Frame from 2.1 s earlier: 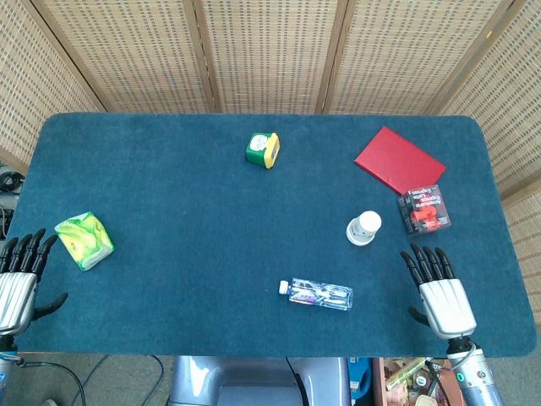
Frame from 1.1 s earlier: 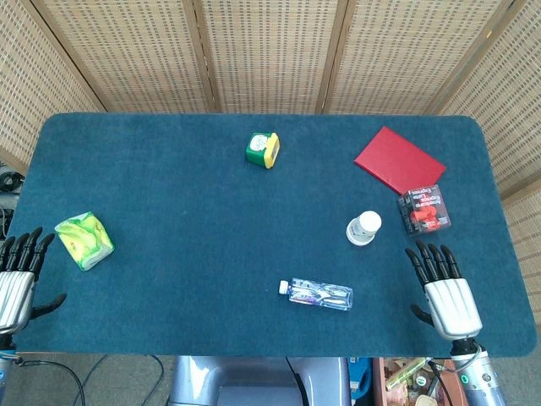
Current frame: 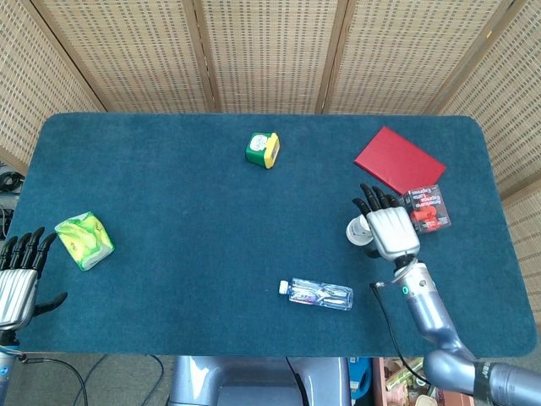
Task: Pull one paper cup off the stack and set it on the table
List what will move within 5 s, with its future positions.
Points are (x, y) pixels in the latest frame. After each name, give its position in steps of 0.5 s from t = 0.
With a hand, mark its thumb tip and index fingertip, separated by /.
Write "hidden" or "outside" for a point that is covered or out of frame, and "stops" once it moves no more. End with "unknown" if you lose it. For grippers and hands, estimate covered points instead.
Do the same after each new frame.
stack of white paper cups: (363, 228) (363, 228) (363, 228) (362, 228) (355, 227) (335, 223) (307, 220) (270, 224) (258, 220) (257, 212) (258, 208)
single white paper cup: (363, 230) (363, 230) (363, 230) (361, 230) (353, 228) (332, 224) (302, 220) (266, 224) (254, 220) (253, 212) (254, 208)
left robot hand: (67, 293)/(56, 233) (69, 293)/(59, 234) (72, 293)/(63, 234) (74, 294)/(66, 235) (74, 293)/(65, 234) (75, 292)/(66, 233) (77, 292)/(68, 233) (84, 289)/(73, 231) (121, 275)/(101, 216) (160, 259)/(148, 212) (183, 240)/(178, 209)
right robot hand: (367, 250)/(353, 200) (368, 246)/(358, 200) (365, 245)/(358, 205) (363, 243)/(358, 213) (355, 240)/(353, 215) (334, 236)/(337, 211) (307, 232)/(315, 206) (270, 236)/(278, 210) (258, 233)/(265, 207) (256, 225)/(264, 200) (257, 220)/(265, 195)

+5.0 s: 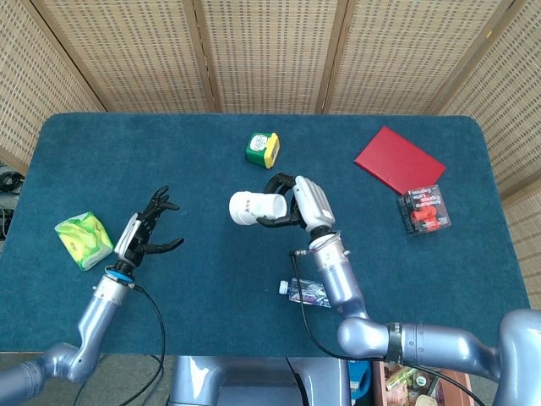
stack of white paper cups: (258, 208) (256, 211) (257, 211) (258, 212) (259, 215) (260, 217) (260, 218) (261, 219) (267, 216) (285, 212) (307, 215)
single white paper cup: (254, 208) (252, 211) (254, 211) (254, 212) (255, 215) (257, 217) (257, 218) (256, 219) (248, 216) (242, 214) (251, 228)
left robot hand: (183, 240)/(178, 209) (201, 235)/(197, 211) (214, 229)/(214, 214) (225, 231)/(226, 216) (232, 230)/(231, 216) (237, 230)/(233, 217) (238, 230)/(232, 218) (237, 230)/(231, 218) (229, 230)/(223, 220) (213, 225)/(204, 226) (197, 223)/(187, 225)
right robot hand: (257, 220)/(265, 195) (254, 222)/(262, 197) (256, 223)/(264, 198) (257, 224)/(265, 200) (258, 226)/(265, 201) (260, 228)/(266, 203) (260, 230)/(266, 204) (261, 230)/(268, 205) (267, 227)/(274, 203) (282, 223)/(290, 198) (304, 227)/(312, 202)

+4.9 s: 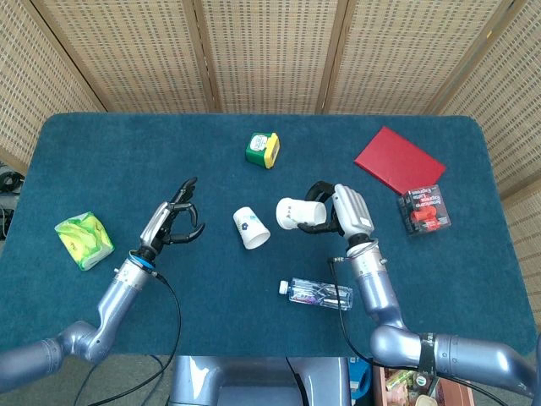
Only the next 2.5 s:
stack of white paper cups: (301, 214) (333, 220) (359, 229) (380, 241) (385, 255) (380, 255)
left robot hand: (204, 224)/(194, 226) (168, 219)/(160, 222) (132, 227)/(131, 220) (106, 239)/(107, 225) (104, 247)/(105, 229) (100, 251)/(101, 225)
right robot hand: (298, 225)/(306, 200) (329, 233)/(336, 208) (355, 242)/(360, 217) (377, 255)/(380, 230) (383, 269)/(382, 243) (389, 267)/(386, 230)

